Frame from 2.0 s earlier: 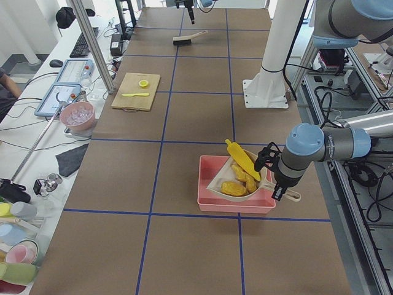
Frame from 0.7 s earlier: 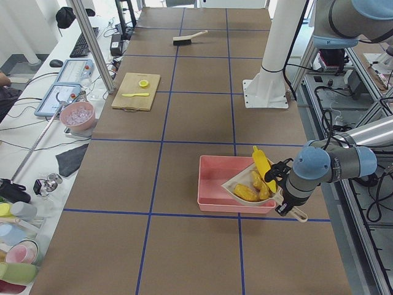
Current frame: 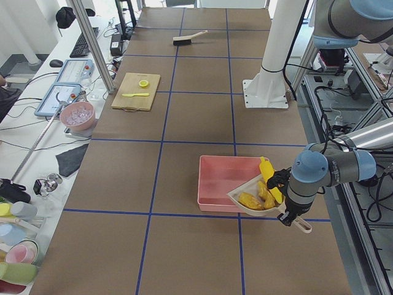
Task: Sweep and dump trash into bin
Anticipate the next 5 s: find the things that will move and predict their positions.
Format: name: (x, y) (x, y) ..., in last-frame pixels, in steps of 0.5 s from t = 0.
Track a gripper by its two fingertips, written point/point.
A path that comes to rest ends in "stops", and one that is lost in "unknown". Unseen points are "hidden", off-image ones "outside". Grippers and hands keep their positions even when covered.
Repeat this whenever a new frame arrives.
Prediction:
beige dustpan: (263, 198) (263, 201) (263, 203) (262, 205) (262, 206) (264, 208) (266, 210) (266, 208) (266, 205) (266, 197) (250, 192)
yellow corn cob: (270, 179) (271, 184) (270, 185) (270, 187) (265, 186) (250, 183) (236, 180) (232, 177) stops
brown toy potato: (250, 202) (250, 205) (248, 204) (245, 203) (239, 197) (228, 185) (216, 173) (214, 171) (213, 170) (213, 170) hidden
yellow toy ginger root: (266, 195) (266, 199) (265, 199) (264, 198) (262, 197) (257, 193) (251, 189) stops
robot's left gripper: (288, 222)/(294, 217) (289, 227)/(295, 222) (289, 229)/(295, 224) (288, 227)/(295, 222) (289, 225)/(296, 220) (291, 223)/(298, 219) (293, 226)/(300, 221) (293, 224)/(300, 219) (294, 219)/(301, 214) (297, 211)/(303, 205) (291, 206)/(294, 199)

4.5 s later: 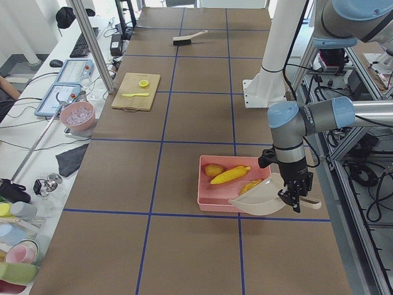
beige dustpan: (266, 197) (250, 193) (234, 188) (213, 178) (188, 161) (162, 144) (166, 127) (171, 115) (175, 106) (179, 105) (183, 105)
robot's left gripper: (297, 211)/(303, 205) (291, 206)/(294, 199) (273, 198)/(275, 191) (239, 195)/(242, 188) (201, 188)/(205, 181) (186, 164)/(192, 159) (185, 143)/(190, 140) (186, 129)/(192, 127) (183, 123)/(189, 122) (179, 121)/(185, 121) (180, 119)/(185, 119)

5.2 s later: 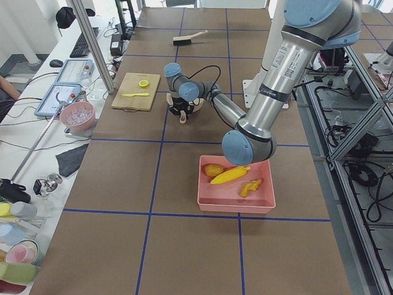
robot's left gripper: (181, 119)/(187, 118) (184, 119)/(189, 119) (184, 119)/(189, 119) (179, 117)/(193, 116) (169, 113)/(185, 113) (150, 121)/(167, 117) (144, 137)/(156, 125) (153, 171)/(159, 154) (170, 195)/(171, 175) (182, 211)/(181, 189) (189, 217)/(186, 195)

